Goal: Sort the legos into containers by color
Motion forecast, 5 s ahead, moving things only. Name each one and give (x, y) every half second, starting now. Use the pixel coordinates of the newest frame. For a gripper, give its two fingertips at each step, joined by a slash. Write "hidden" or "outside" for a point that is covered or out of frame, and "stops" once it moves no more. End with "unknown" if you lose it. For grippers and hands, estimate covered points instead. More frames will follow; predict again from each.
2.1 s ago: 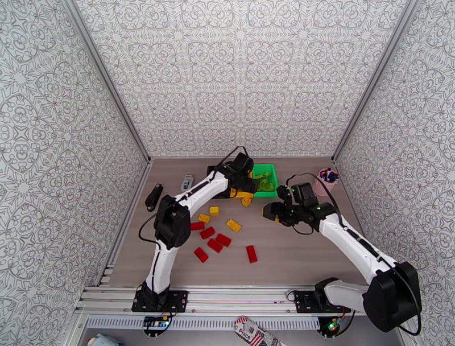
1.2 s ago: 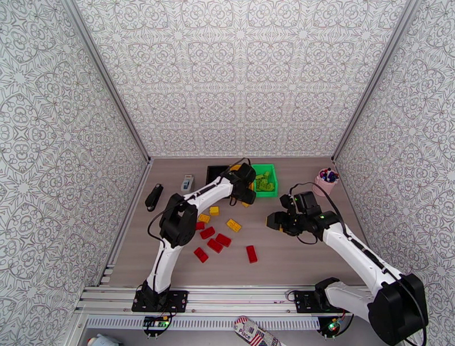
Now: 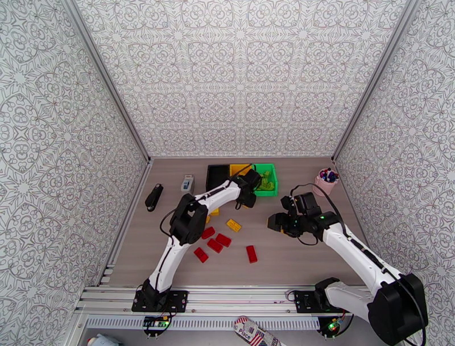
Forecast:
rounded yellow lego: (246, 202) (243, 186) hidden (245, 175) stops
long yellow lego brick: (234, 226) (234, 226) (234, 226) (234, 226) hidden hidden (235, 225) (235, 225) hidden hidden (245, 186)
left gripper: (251, 201)/(243, 204) (248, 180)/(243, 186) (248, 175)/(246, 184) (245, 198)/(243, 206) (242, 214)/(239, 224) (242, 221)/(237, 231) (241, 221)/(235, 229) (240, 220)/(234, 228) (239, 211)/(236, 218) (244, 188)/(242, 197) (247, 170)/(246, 179)
right gripper: (269, 222)/(281, 231) (264, 211)/(276, 220) (263, 206)/(275, 215) (264, 212)/(277, 221) (265, 217)/(279, 226) (265, 220)/(279, 229) (265, 222)/(280, 230) (266, 223)/(280, 231) (265, 216)/(278, 224) (263, 207)/(275, 217) (260, 204)/(273, 213)

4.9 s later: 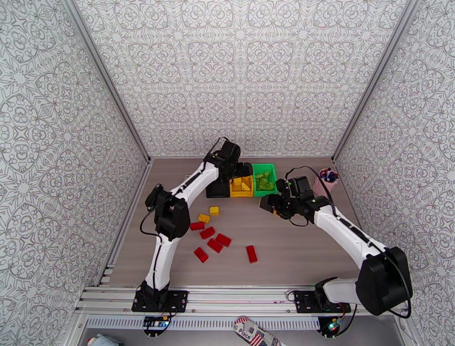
small yellow lego brick: (214, 211) (214, 211) (214, 211) (214, 211) (214, 211) (215, 211) hidden hidden hidden (236, 189) (236, 189)
left gripper: (250, 167)/(248, 177) (238, 180)/(237, 190) (224, 198)/(223, 207) (220, 203)/(219, 212) (218, 205)/(218, 213) (216, 206)/(216, 214) (218, 206)/(218, 214) (220, 203)/(220, 211) (225, 195)/(225, 204) (230, 188)/(229, 198) (212, 204)/(212, 213)
right gripper: (260, 203)/(274, 213) (258, 207)/(272, 215) (243, 215)/(256, 222) (241, 217)/(254, 223) (242, 218)/(255, 224) (244, 217)/(257, 223) (246, 216)/(259, 222) (248, 215)/(261, 221) (251, 213)/(264, 219) (253, 212)/(266, 218) (243, 219)/(256, 225)

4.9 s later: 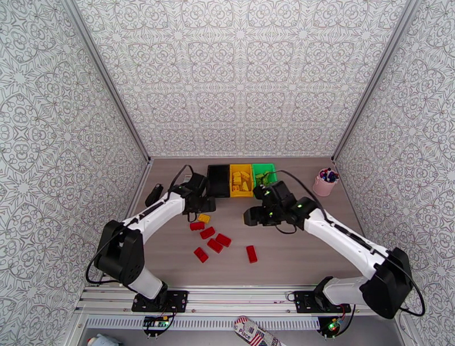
yellow lego brick: (204, 218) (204, 218) hidden hidden hidden hidden (244, 178) stops
red lego brick: (252, 254) (252, 254) (252, 254) (252, 254) (252, 254) (252, 254) (252, 254) (252, 254) (252, 254) (245, 256) (237, 254)
left gripper: (212, 202)/(212, 211) (211, 209)/(210, 219) (210, 213)/(208, 221) (224, 194)/(222, 202) (238, 175)/(237, 183) (245, 170)/(244, 179) (246, 194)/(246, 204) (258, 234)/(255, 244) (259, 249)/(247, 249) (250, 255)/(240, 254) (242, 252)/(232, 251)
right gripper: (245, 217)/(257, 224) (235, 224)/(249, 229) (235, 224)/(249, 229) (243, 216)/(256, 222) (250, 209)/(263, 215) (257, 206)/(269, 213) (263, 214)/(275, 221) (272, 230)/(284, 237) (277, 236)/(289, 244) (277, 236)/(289, 244) (271, 233)/(284, 241)

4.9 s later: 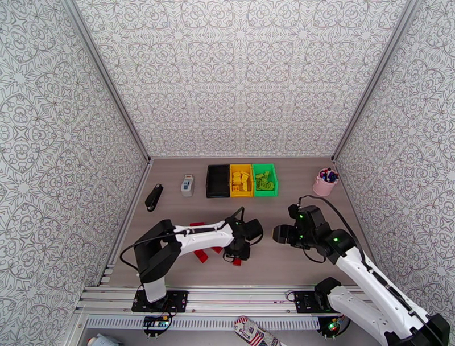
red lego brick: (238, 258) (230, 237) (213, 184) (219, 182) stops
red lego brick: (197, 226) hidden (197, 226) (197, 226) (197, 226) (197, 226) (196, 227) (197, 227) (208, 195) (217, 189) (219, 189)
left gripper: (243, 257)/(234, 255) (235, 234)/(226, 236) (218, 180)/(209, 184) (219, 182)/(211, 188) (217, 189)/(211, 196) (209, 201)/(206, 209) (201, 214)/(201, 223) (197, 222)/(198, 231) (211, 189)/(212, 196) (220, 176)/(220, 185) (217, 198)/(218, 207)
right gripper: (274, 234)/(287, 242) (259, 230)/(272, 237) (238, 205)/(251, 212) (242, 209)/(255, 216) (244, 212)/(257, 218) (242, 214)/(255, 220) (241, 215)/(253, 221) (240, 216)/(252, 222) (233, 206)/(245, 211) (236, 207)/(249, 213) (240, 213)/(252, 219)

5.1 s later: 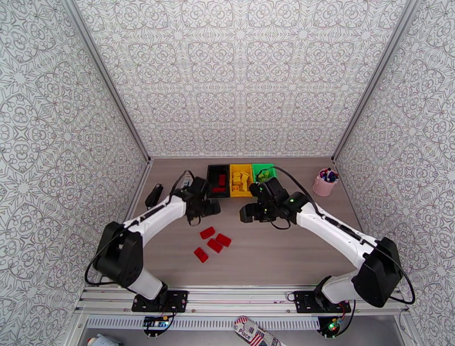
red lego brick: (208, 233) hidden hidden hidden hidden hidden hidden hidden (221, 187) stops
left gripper: (216, 204)/(218, 214) (217, 225)/(220, 234) (213, 227)/(216, 236) (210, 228)/(214, 236) (210, 228)/(213, 236) (212, 209)/(214, 217) (215, 185)/(217, 193) (223, 202)/(223, 211) (230, 219)/(229, 229) (234, 231)/(231, 241) (229, 236)/(225, 245)
right gripper: (240, 215)/(253, 220) (242, 218)/(255, 223) (242, 218)/(255, 223) (242, 218)/(255, 224) (242, 218)/(255, 224) (239, 215)/(252, 220) (235, 211)/(247, 216) (241, 219)/(253, 224) (246, 226)/(259, 232) (254, 236)/(267, 242) (255, 238)/(269, 244)

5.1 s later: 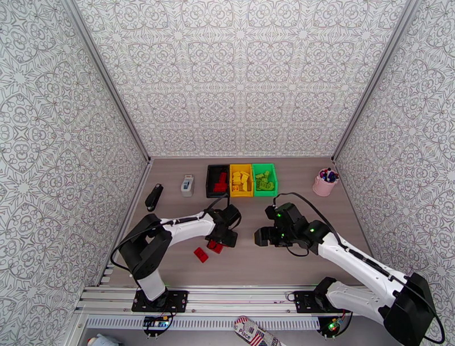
red lego brick: (215, 246) (215, 247) (215, 247) (215, 247) (215, 247) (215, 247) (215, 247) hidden hidden hidden (215, 184)
left gripper: (227, 237)/(224, 246) (226, 237)/(223, 245) (224, 211)/(222, 219) (223, 185)/(220, 193) (223, 185)/(221, 194) (226, 226)/(224, 236) (224, 242)/(221, 252) (220, 244)/(216, 253) (221, 235)/(218, 243) (222, 203)/(220, 210) (223, 172)/(221, 180)
right gripper: (255, 238)/(269, 244) (254, 237)/(267, 243) (247, 225)/(261, 231) (241, 213)/(254, 219) (241, 213)/(255, 219) (251, 229)/(265, 236) (255, 236)/(270, 242) (256, 236)/(270, 242) (249, 232)/(263, 238) (233, 217)/(248, 223) (229, 205)/(243, 211)

